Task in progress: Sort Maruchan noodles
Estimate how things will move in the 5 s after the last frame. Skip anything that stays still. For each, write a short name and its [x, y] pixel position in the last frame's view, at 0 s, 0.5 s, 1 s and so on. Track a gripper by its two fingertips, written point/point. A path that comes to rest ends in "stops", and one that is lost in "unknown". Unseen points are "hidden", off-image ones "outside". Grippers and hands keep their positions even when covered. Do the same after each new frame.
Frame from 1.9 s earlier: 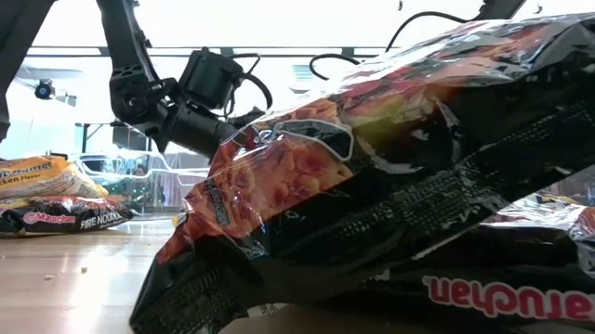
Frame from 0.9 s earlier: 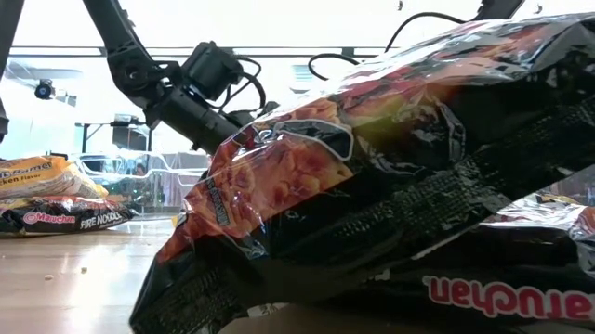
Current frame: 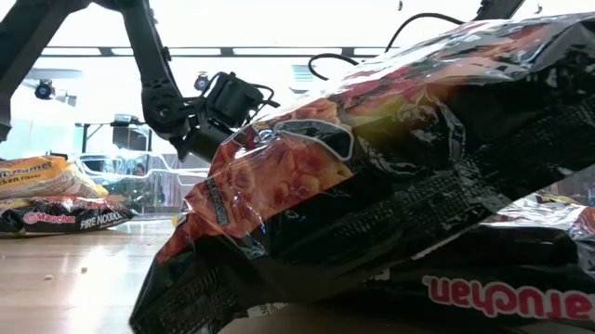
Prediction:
robot's left gripper: [305, 209]/[319, 192] [314, 193]/[323, 179] [315, 199]/[323, 184] [317, 194]/[325, 181] [318, 191]/[321, 186] [322, 182]/[322, 182] [328, 179]/[328, 179] [326, 182]/[326, 182] [327, 182]/[327, 182] [331, 164]/[331, 164] [323, 167]/[323, 167]
robot's right gripper: [382, 257]/[386, 254] [381, 256]/[385, 252] [379, 254]/[383, 249] [379, 253]/[382, 248] [372, 232]/[376, 228] [373, 172]/[376, 172] [384, 187]/[389, 188] [389, 197]/[393, 200] [408, 212]/[411, 213] [381, 217]/[382, 217] [372, 200]/[374, 200]

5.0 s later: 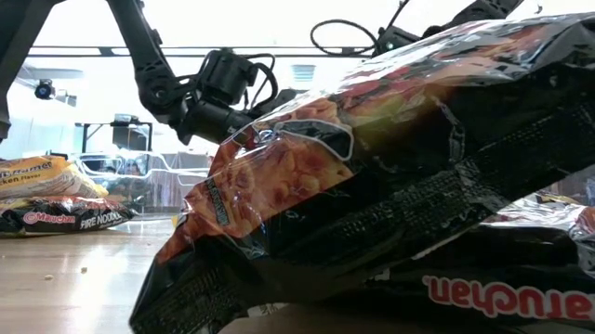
robot's left gripper: [323, 167]/[323, 167] [321, 168]/[321, 168] [321, 152]/[321, 152] [287, 155]/[292, 146] [280, 181]/[294, 163] [283, 184]/[297, 164] [265, 188]/[281, 169] [272, 208]/[290, 190] [292, 208]/[308, 190] [298, 199]/[308, 185] [299, 195]/[306, 185]
robot's right gripper: [372, 200]/[374, 200] [368, 216]/[370, 216] [370, 235]/[372, 234] [365, 235]/[366, 234] [364, 241]/[365, 240] [364, 244]/[365, 243] [366, 245]/[367, 244] [368, 249]/[369, 248] [370, 250]/[371, 249] [368, 248]/[370, 246] [366, 190]/[369, 190]

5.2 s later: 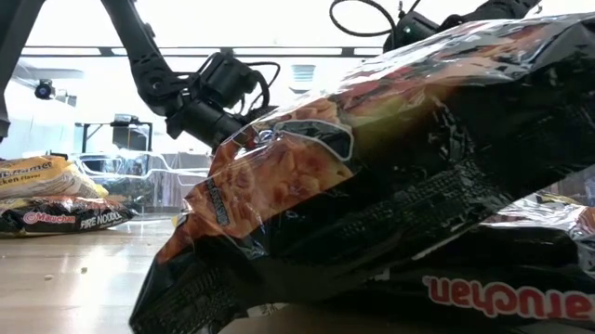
robot's left gripper: [301, 187]/[307, 179] [302, 172]/[304, 171] [305, 171]/[306, 172] [307, 169]/[307, 171] [308, 168]/[309, 169] [314, 160]/[318, 156] [302, 157]/[310, 154] [274, 174]/[290, 170] stops
robot's right gripper: [369, 178]/[374, 179] [373, 171]/[377, 174] [357, 153]/[360, 157] [348, 171]/[349, 173] [346, 185]/[346, 186] [350, 182]/[349, 183] [377, 173]/[377, 173] [430, 102]/[427, 105] [512, 75]/[504, 81] [579, 112]/[567, 116] [582, 138]/[566, 141]

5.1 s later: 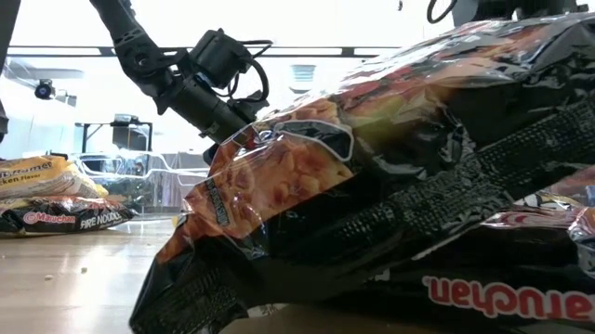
red ramen packet: [553, 167] [554, 186] [550, 197] stops
robot's left gripper: [274, 172]/[290, 168] [274, 171]/[290, 167] [273, 180]/[289, 178] [281, 179]/[296, 175] [290, 182]/[300, 171] [253, 173]/[260, 161] [204, 185]/[216, 168] [205, 204]/[217, 189] [205, 235]/[218, 229] [208, 234]/[221, 230] [220, 238]/[235, 235]
robot's right gripper: [581, 146]/[564, 149] [555, 161]/[538, 163] [543, 169]/[524, 167] [483, 130]/[476, 132] [379, 106]/[384, 120] [336, 146]/[342, 159] [334, 163]/[340, 174] [325, 171]/[331, 179] [324, 168]/[330, 182] [321, 181]/[331, 200] [309, 189]/[320, 210]

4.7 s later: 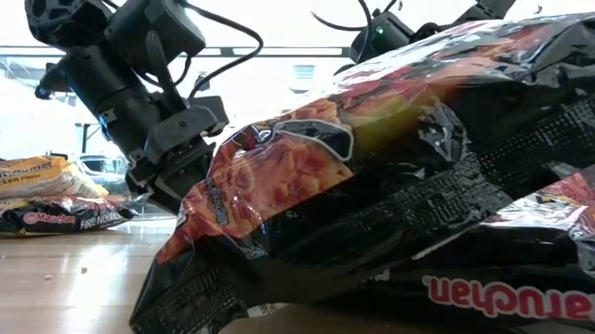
robot's left gripper: [211, 233]/[224, 229] [223, 237]/[238, 234] [231, 230]/[247, 227] [236, 227]/[251, 224] [251, 160]/[262, 151] [257, 123]/[267, 107] [279, 110]/[291, 97] [302, 86]/[315, 80] [305, 93]/[318, 84] [306, 99]/[319, 91] [308, 109]/[320, 97]
robot's right gripper: [314, 180]/[325, 200] [308, 187]/[319, 208] [306, 184]/[314, 202] [308, 188]/[311, 196] [324, 172]/[325, 178] [346, 141]/[344, 146] [366, 136]/[362, 137] [373, 138]/[367, 138] [360, 141]/[353, 141] [341, 117]/[334, 117] [332, 105]/[325, 104]

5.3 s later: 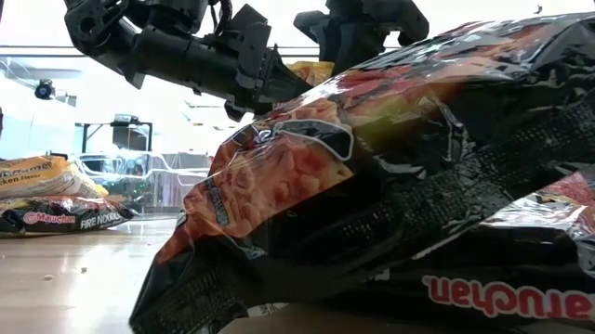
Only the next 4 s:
yellow ramen packet: [318, 109] [319, 105] [319, 101] [320, 96] [302, 58] [266, 16] [279, 7] [286, 3] [287, 1]
robot's left gripper: [309, 109]/[319, 98] [313, 105]/[317, 100] [313, 106]/[318, 101] [310, 86]/[315, 82] [289, 45]/[295, 40] [254, 1]/outside outside outside outside
robot's right gripper: [328, 102]/[321, 100] [329, 100]/[321, 98] [339, 69]/[333, 70] [380, 55]/[378, 58] [366, 96]/[368, 98] [344, 66]/[343, 77] [309, 45]/[312, 62] [302, 16]/[301, 37] outside/[297, 17]

